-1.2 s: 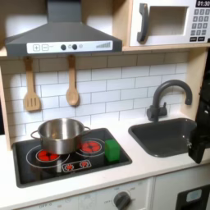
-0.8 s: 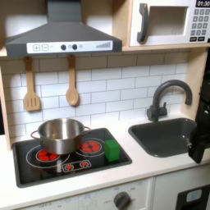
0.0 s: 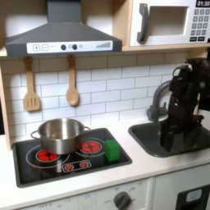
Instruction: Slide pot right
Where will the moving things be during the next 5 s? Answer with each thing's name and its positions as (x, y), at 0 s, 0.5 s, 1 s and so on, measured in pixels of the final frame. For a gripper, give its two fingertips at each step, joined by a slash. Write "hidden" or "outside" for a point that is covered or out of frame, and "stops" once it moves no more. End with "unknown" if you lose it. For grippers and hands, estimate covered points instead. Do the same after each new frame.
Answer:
gripper: (167, 151)/(185, 146) (150, 142)/(167, 138) (131, 134)/(148, 130) (115, 126)/(131, 122) (100, 123)/(116, 119) (88, 121)/(103, 118) (78, 123)/(93, 119) (71, 127)/(86, 123) (64, 125)/(79, 121) (60, 128)/(75, 125) (60, 136)/(75, 132)

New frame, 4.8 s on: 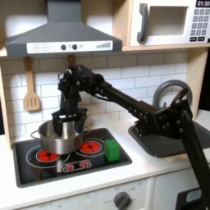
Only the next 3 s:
steel pot: (61, 136) (62, 136) (66, 136) (73, 136) (83, 137) (92, 137) (98, 137)
green block: (112, 150) (112, 150) (112, 150) (112, 150) (112, 150) (115, 151) (119, 152)
gripper: (60, 134)/(75, 130) (60, 136)/(75, 133) (63, 142)/(78, 138) (73, 139)/(88, 136) (82, 139)/(97, 136) (91, 139)/(106, 136) (97, 139)/(112, 136)

